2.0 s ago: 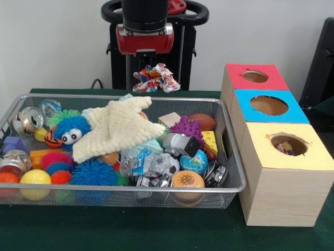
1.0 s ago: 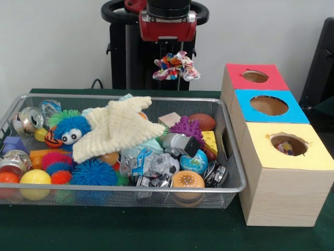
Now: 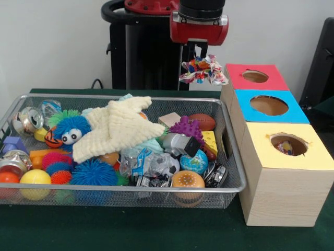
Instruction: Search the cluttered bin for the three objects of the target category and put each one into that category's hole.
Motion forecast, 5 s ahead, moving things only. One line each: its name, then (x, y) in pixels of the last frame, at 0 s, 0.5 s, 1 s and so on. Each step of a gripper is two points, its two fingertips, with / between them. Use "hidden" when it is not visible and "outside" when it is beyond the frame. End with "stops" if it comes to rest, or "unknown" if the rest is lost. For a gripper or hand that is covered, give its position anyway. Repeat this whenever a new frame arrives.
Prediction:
crumpled colorful paper: (204, 71) (216, 78) (229, 84) (245, 91) (258, 101) (269, 110) (279, 117) (283, 122) (287, 126) (288, 130) (288, 135)
gripper: (191, 74)/(191, 74) (200, 80)/(200, 80) (215, 87)/(215, 87) (228, 92)/(228, 92) (239, 101)/(239, 101) (251, 110)/(251, 110) (261, 117)/(261, 117) (264, 122)/(264, 122) (267, 127)/(267, 127) (269, 131)/(269, 131) (268, 139)/(268, 139)

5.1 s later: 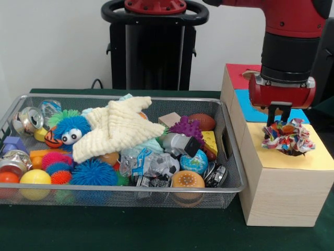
crumpled colorful paper: (288, 136) (298, 136) (302, 138) (301, 138) (301, 138) (301, 138) (303, 135) (310, 126) (315, 113) (311, 113) (305, 115)
gripper: (269, 139)/(269, 139) (280, 139)/(280, 139) (286, 143)/(286, 143) (282, 145)/(282, 145) (283, 146)/(283, 146) (283, 146)/(283, 146) (284, 144)/(284, 144) (292, 132)/(292, 132) (299, 121)/(299, 121) (294, 121)/(294, 121) (287, 122)/(287, 122)

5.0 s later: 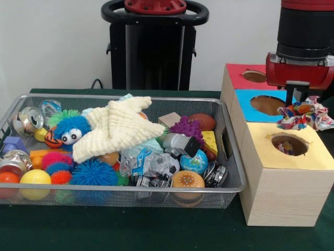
crumpled colorful paper: (305, 115) (302, 120) (299, 127) (293, 137) (292, 140) stops
gripper: (287, 122)/(287, 122) (284, 125)/(284, 125) (281, 134)/(281, 134) (276, 142)/(276, 142) (275, 146)/(275, 146) (274, 149)/(274, 149) (273, 153)/(273, 153) (273, 153)/(273, 153) (292, 155)/(274, 153) stops

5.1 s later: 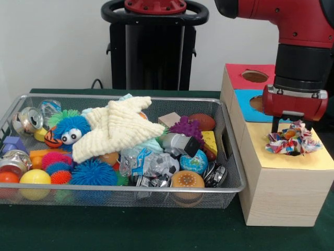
silver metal can: (28, 121) (28, 121) (28, 121) (28, 121) (29, 137) (32, 138) stops
gripper: (291, 152)/(273, 150) (276, 141)/(276, 141) (273, 139)/(273, 139) (274, 139)/(272, 139) (290, 138)/(268, 134) (288, 138)/(266, 134) (287, 136)/(265, 132) (283, 125)/(262, 121) (286, 116)/(264, 113) (274, 114)/(274, 114) (264, 110)/(264, 110)

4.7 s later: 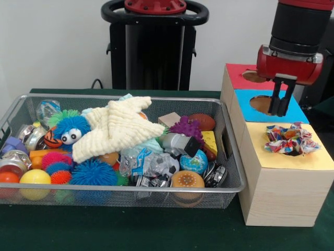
gripper: (271, 113)/(271, 113) (263, 109)/(263, 109) (270, 110)/(270, 110) (277, 113)/(277, 113) (275, 116)/(275, 116) (271, 128)/(271, 128) (269, 135)/(269, 135) (269, 140)/(269, 140) (275, 150)/(275, 150) (280, 153)/(280, 153) (282, 153)/(282, 153)

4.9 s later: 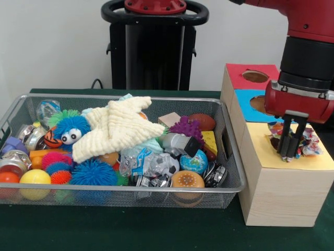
crumpled colorful paper: (295, 140) (295, 141) (296, 141) (296, 140) (294, 139) (291, 139) (291, 141) (291, 140) (291, 137) (291, 133) (292, 134)
gripper: (282, 153)/(282, 153) (284, 154)/(284, 154) (286, 153)/(286, 153) (285, 152)/(285, 152) (282, 151)/(282, 151) (272, 152)/(272, 152) (271, 152)/(271, 152) (271, 153)/(271, 153) (273, 147)/(273, 147) (273, 138)/(273, 138) (273, 138)/(273, 138)

